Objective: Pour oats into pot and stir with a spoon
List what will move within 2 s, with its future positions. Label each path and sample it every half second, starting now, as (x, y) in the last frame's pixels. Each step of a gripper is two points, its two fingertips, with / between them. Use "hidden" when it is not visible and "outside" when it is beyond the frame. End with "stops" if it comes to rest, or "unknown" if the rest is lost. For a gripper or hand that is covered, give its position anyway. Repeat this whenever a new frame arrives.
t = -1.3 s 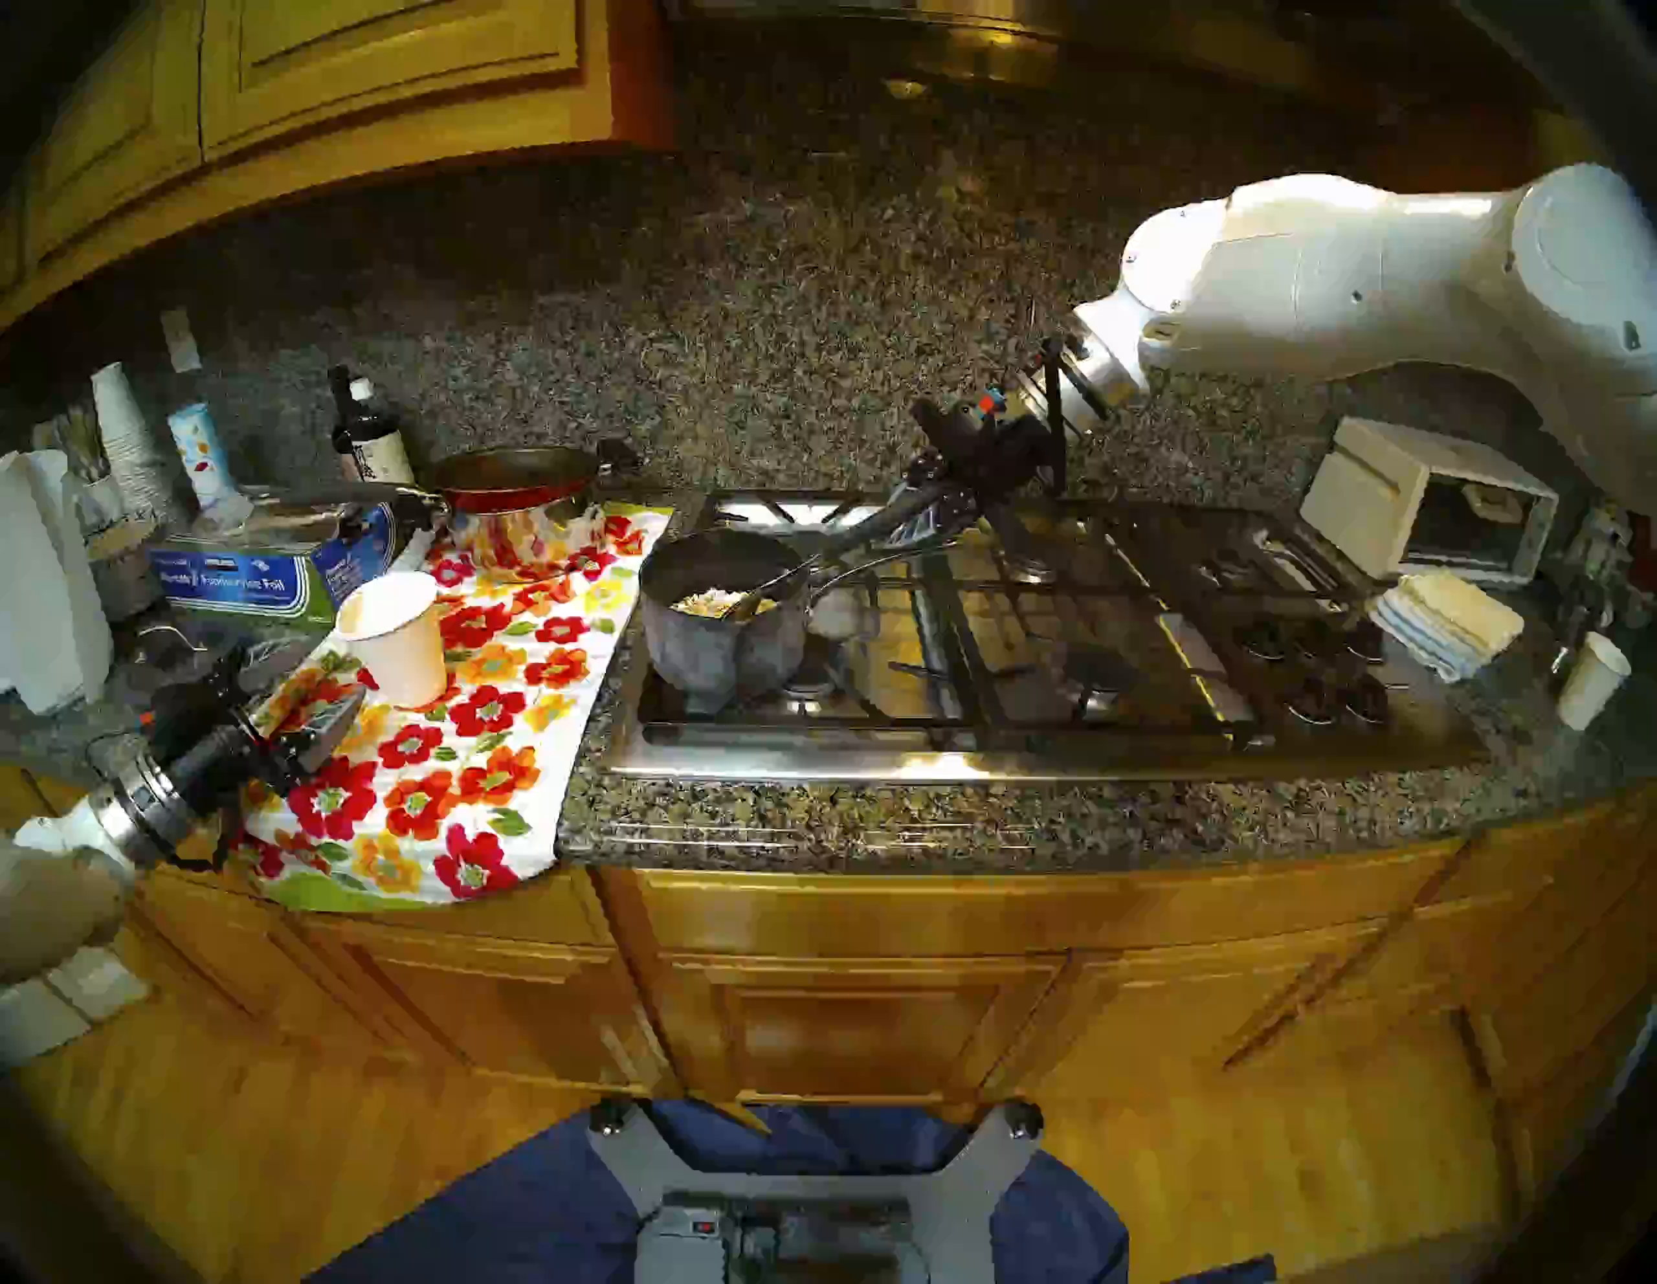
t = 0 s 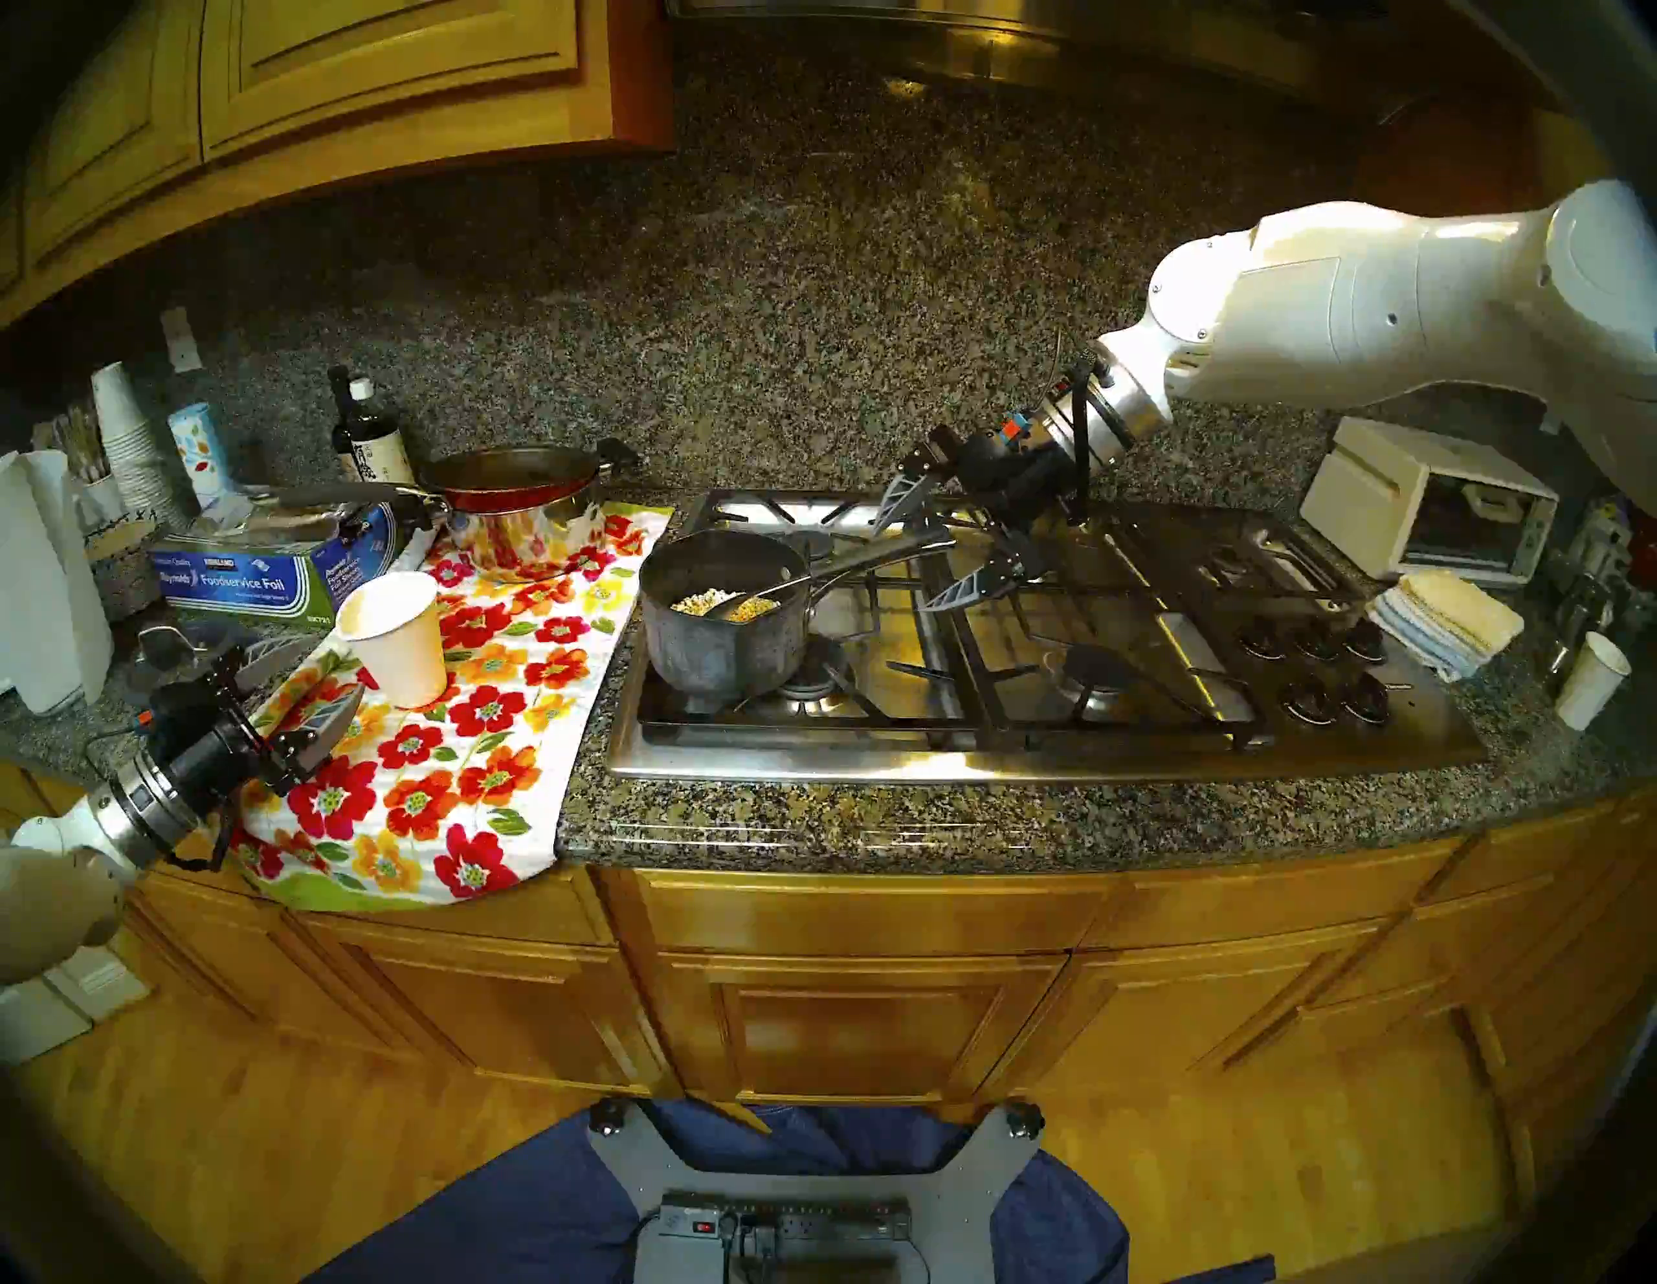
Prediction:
robot's right gripper: (910, 508)/(957, 580) (925, 511)/(973, 583) (940, 495)/(985, 567) (965, 483)/(1007, 554) (991, 458)/(1030, 529)

